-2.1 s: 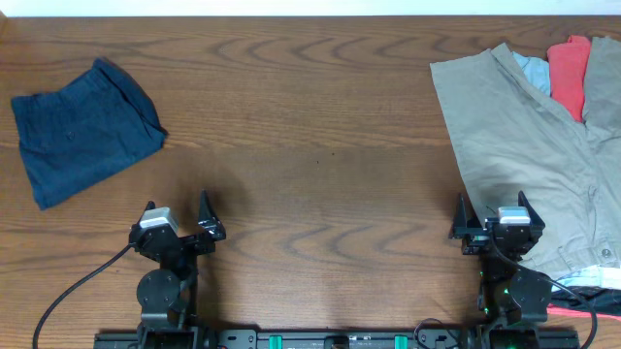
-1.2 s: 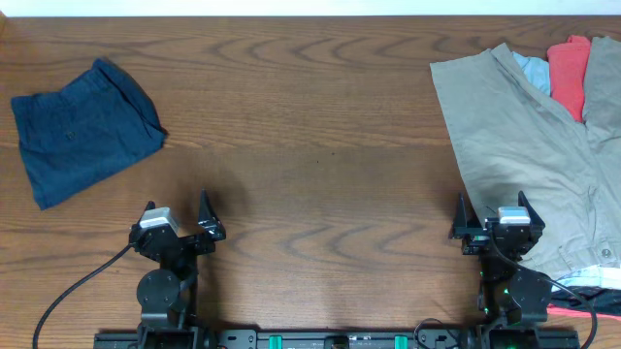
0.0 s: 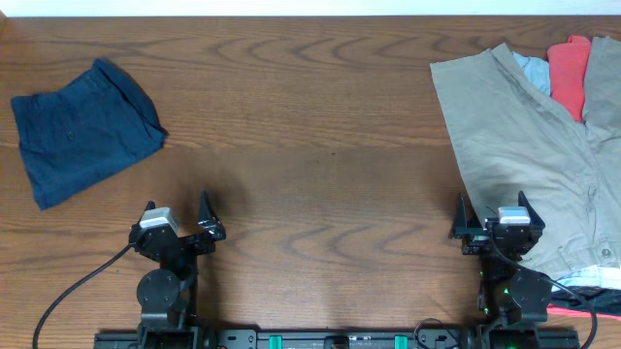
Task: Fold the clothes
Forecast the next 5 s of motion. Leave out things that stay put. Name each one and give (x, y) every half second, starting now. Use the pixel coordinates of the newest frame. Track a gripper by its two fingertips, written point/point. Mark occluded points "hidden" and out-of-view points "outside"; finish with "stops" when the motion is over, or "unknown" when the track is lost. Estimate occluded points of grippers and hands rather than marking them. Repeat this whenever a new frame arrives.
khaki shorts: (545, 160) (545, 160) (545, 160) (545, 160) (545, 160) (545, 160) (545, 160) (546, 160) (532, 150) (497, 133) (460, 120)
robot's left gripper: (157, 202)/(205, 192) (157, 202)/(205, 192) (160, 203)/(206, 190) (164, 170)/(213, 159) (181, 166)/(227, 156) (185, 170)/(230, 160) (185, 170)/(230, 160) (187, 170)/(232, 160) (187, 166)/(232, 156) (186, 156)/(231, 146) (186, 157)/(231, 147)
robot's right gripper: (460, 194)/(517, 193) (460, 194)/(515, 193) (465, 189)/(516, 193) (471, 157)/(529, 160) (455, 137)/(507, 137) (454, 149)/(498, 146) (450, 158)/(478, 155) (472, 162)/(472, 162) (479, 94)/(479, 94) (367, 79)/(367, 79) (338, 26)/(357, 24)

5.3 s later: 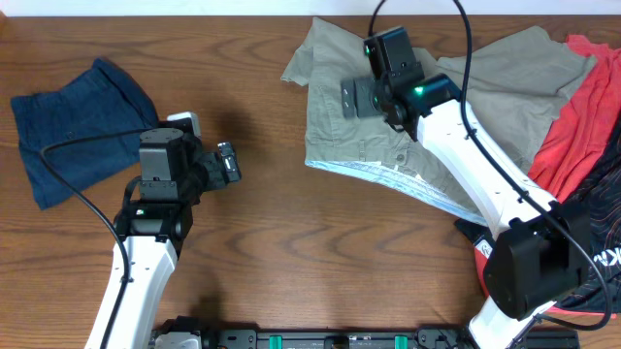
khaki shorts: (435, 111) (435, 111) (435, 111) (418, 117) (360, 130) (289, 148) (284, 149) (284, 149) (294, 156) (308, 169) (326, 191)
robot's left gripper: (189, 158)/(234, 149) (235, 146)/(273, 139) (290, 147)/(319, 137) (320, 154)/(321, 154) (204, 139)/(204, 139) (192, 165)/(193, 164) (192, 174)/(193, 173) (192, 175)/(192, 174) (185, 172)/(186, 171) (200, 157)/(201, 157) (195, 181)/(196, 180)
robot's right gripper: (349, 98)/(396, 93) (410, 128)/(459, 130) (435, 133)/(486, 140) (448, 137)/(499, 146) (453, 131)/(503, 142) (421, 108)/(465, 113) (413, 101)/(445, 109) (416, 92)/(432, 98) (431, 108)/(431, 108) (505, 171)/(505, 171) (494, 177)/(540, 195)

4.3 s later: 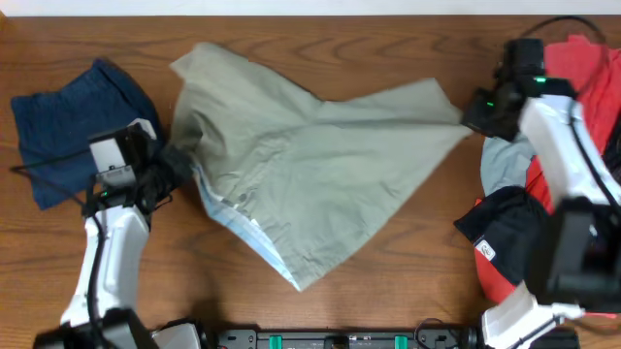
khaki shorts: (301, 160) (319, 182) (318, 201) (304, 204) stops
robot's left gripper: (186, 159)/(186, 158) (199, 170)/(199, 170) (182, 222)/(183, 221) (146, 147)/(162, 136) (187, 109)/(207, 98) (199, 99)/(215, 87) (214, 91)/(214, 90) outside (278, 69)/(278, 69) (237, 168)/(237, 168) (219, 190)/(220, 190)
robot's right gripper: (473, 123)/(473, 123) (517, 202)/(529, 207) (453, 116)/(484, 125) (389, 103)/(425, 100) (396, 119)/(434, 118) (398, 134)/(436, 134) (399, 134)/(435, 134) (400, 123)/(438, 122) (400, 104)/(438, 102) (373, 103)/(411, 94) (310, 129)/(335, 115)

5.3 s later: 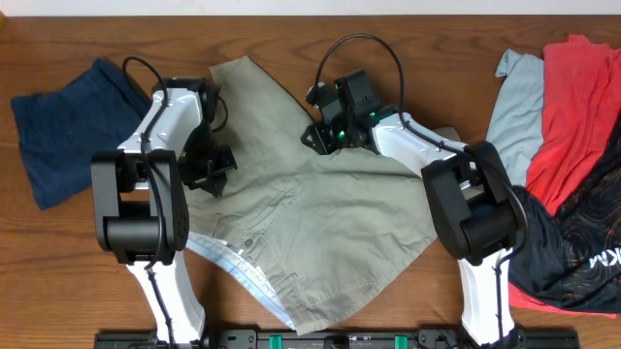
khaki shorts: (307, 202) (355, 174) (379, 162) (375, 168) (375, 168) (378, 165) (384, 160) (394, 157) (403, 157) (403, 157) (392, 156)
robot's left gripper: (219, 196)/(220, 195) (226, 173)/(227, 173) (231, 171)/(232, 171) (231, 172)/(232, 171) (231, 172)/(232, 171) (231, 172)/(232, 171) (231, 172)/(232, 171) (232, 171)/(233, 171) (252, 144)/(266, 139) (276, 165)/(293, 162) (288, 201)/(295, 200)
robot's right gripper: (304, 140)/(312, 136) (376, 114)/(376, 114) (322, 132)/(342, 120) (426, 111)/(464, 113) (436, 120)/(479, 113) (428, 123)/(460, 111) (441, 117)/(441, 117) (559, 64)/(613, 66) (488, 96)/(532, 106) (476, 117)/(517, 130) (476, 119)/(517, 131)

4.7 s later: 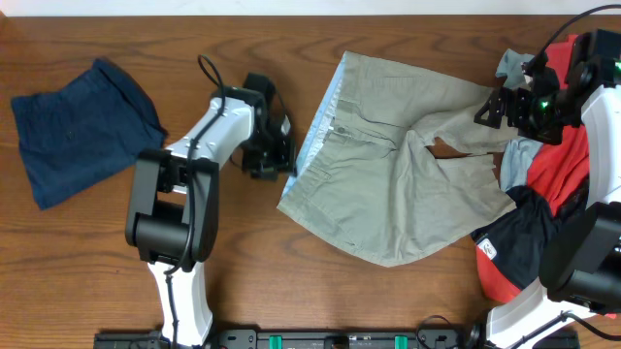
khaki shorts: (403, 157) (386, 156) (354, 163) (322, 174) (324, 173) (329, 168) (334, 164) (336, 162) (336, 160) (338, 143) (341, 131)
robot's left gripper: (278, 180)/(297, 178) (291, 202)/(292, 202) (201, 176)/(202, 175) (184, 208)/(185, 207) (195, 203)/(196, 202) (195, 202)/(196, 202) (216, 181)/(216, 180) (214, 191)/(215, 191) (211, 194)/(212, 193) (220, 164)/(220, 164) (212, 184)/(227, 177)
robot's right gripper: (476, 118)/(517, 131) (476, 119)/(518, 131) (474, 126)/(516, 140) (436, 154)/(477, 160) (400, 157)/(415, 158) (397, 147)/(408, 148) (431, 114)/(452, 120) (418, 180)/(453, 185) (422, 208)/(431, 207) (419, 149)/(420, 149) (422, 137)/(464, 146)

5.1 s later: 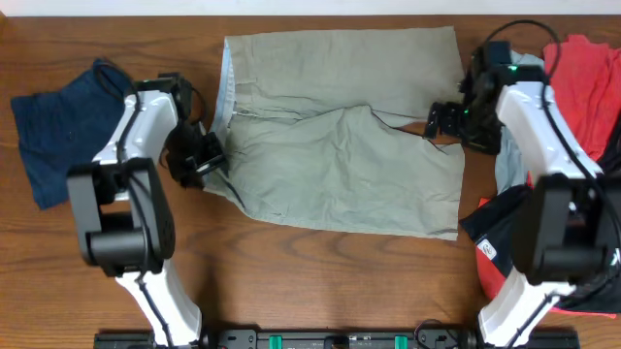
khaki shorts: (341, 131) (341, 131) (341, 131) (341, 131) (338, 125) (338, 125) (338, 125) (337, 126) (333, 125) (328, 129) (348, 124)
robot's left gripper: (206, 188)/(228, 175) (201, 204)/(228, 189) (207, 206)/(231, 190) (211, 198)/(226, 188) (220, 197)/(222, 195) (221, 196)/(222, 196) (221, 196)/(222, 196) (220, 198)/(221, 198) (209, 190)/(210, 189) (204, 196)/(205, 195) (211, 195)/(212, 194)
robot's right gripper: (426, 136)/(469, 149) (424, 166)/(464, 195) (414, 209)/(447, 240) (415, 225)/(442, 258) (419, 209)/(442, 242) (450, 205)/(472, 241) (437, 214)/(459, 248) (441, 222)/(441, 223) (453, 220)/(453, 220) (501, 172)/(501, 172) (507, 92)/(507, 92)

